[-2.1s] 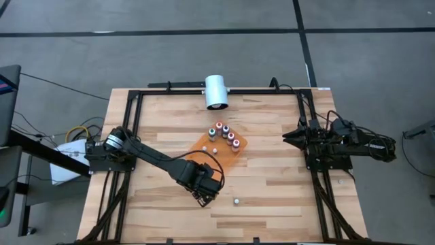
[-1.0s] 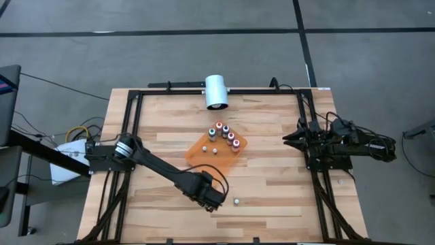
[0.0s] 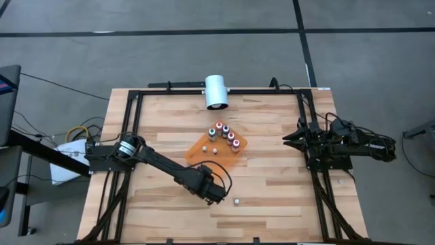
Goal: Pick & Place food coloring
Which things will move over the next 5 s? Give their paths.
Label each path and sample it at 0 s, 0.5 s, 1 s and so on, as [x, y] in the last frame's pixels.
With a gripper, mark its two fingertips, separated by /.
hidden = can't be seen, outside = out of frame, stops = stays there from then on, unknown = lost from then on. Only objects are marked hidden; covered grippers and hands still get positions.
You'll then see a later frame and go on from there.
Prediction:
robot's left gripper: [192, 186]/[198, 190] [192, 187]/[198, 191] [192, 187]/[198, 192] [192, 188]/[198, 192] [193, 189]/[196, 191] [194, 188]/[196, 189] [194, 188]/[196, 189] [202, 177]/[204, 179] [208, 156]/[210, 158] [204, 159]/[205, 161] [197, 161]/[199, 162]

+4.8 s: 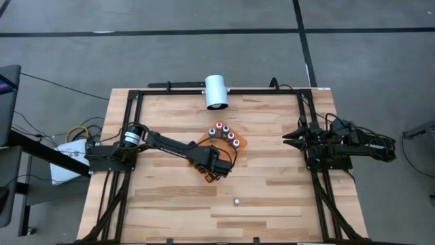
robot's left gripper: [199, 161]/[201, 163] [198, 159]/[199, 161] [197, 157]/[200, 161] [198, 146]/[201, 151] [196, 148]/[199, 152] [187, 150]/[189, 153] [171, 146]/[172, 150] [163, 142]/[163, 146] [168, 147]/[168, 152] [167, 156]/[166, 161] [167, 157]/[166, 162]
robot's right gripper: [283, 141]/[282, 138] [283, 140]/[282, 138] [283, 140]/[282, 138] [283, 140]/[283, 137] [285, 147]/[284, 144] [274, 155]/[273, 153] [264, 169]/[263, 166] [249, 187]/[248, 184] [240, 193]/[239, 190] [235, 183]/[235, 181] [235, 182]/[235, 180]

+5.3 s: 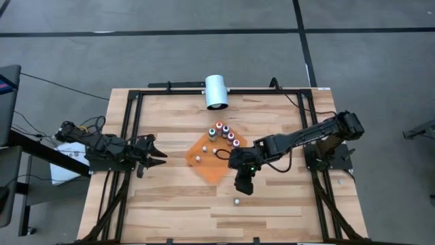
robot's right gripper: [235, 184]/[236, 181] [239, 195]/[239, 188] [242, 197]/[242, 189] [237, 205]/[236, 197] [236, 206]/[235, 199] [235, 206]/[235, 199] [236, 204]/[236, 198] [237, 202]/[237, 199] [235, 202]/[235, 200] [222, 175]/[222, 173] [219, 157]/[219, 155]

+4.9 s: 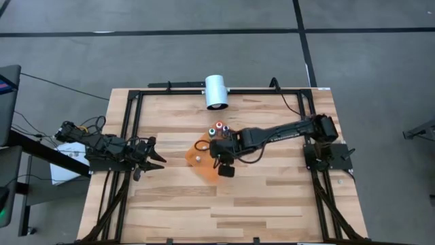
robot's left gripper: [166, 163]/[164, 168] [166, 163]/[164, 168] [167, 162]/[165, 167] [167, 162]/[165, 167] [167, 162]/[165, 167] [167, 162]/[165, 167] [166, 163]/[164, 168] [166, 163]/[164, 168] [166, 163]/[164, 168] [167, 157]/[165, 162] [167, 153]/[165, 158]
robot's right gripper: [221, 158]/[221, 156] [221, 159]/[221, 157] [220, 163]/[220, 161] [219, 164]/[220, 161] [221, 166]/[221, 160] [220, 162]/[220, 157] [221, 147]/[222, 141] [233, 150]/[234, 145] [250, 148]/[251, 143] [263, 140]/[264, 136] [267, 140]/[268, 136]

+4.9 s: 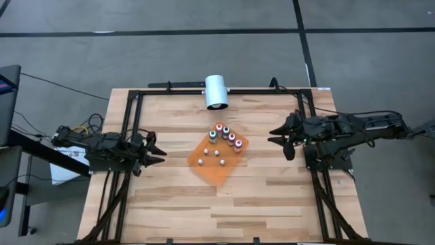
robot's right gripper: [268, 138]/[269, 134] [272, 143]/[272, 139] [286, 139]/[286, 135] [276, 147]/[276, 143] [275, 149]/[275, 144] [274, 146]/[274, 142] stops

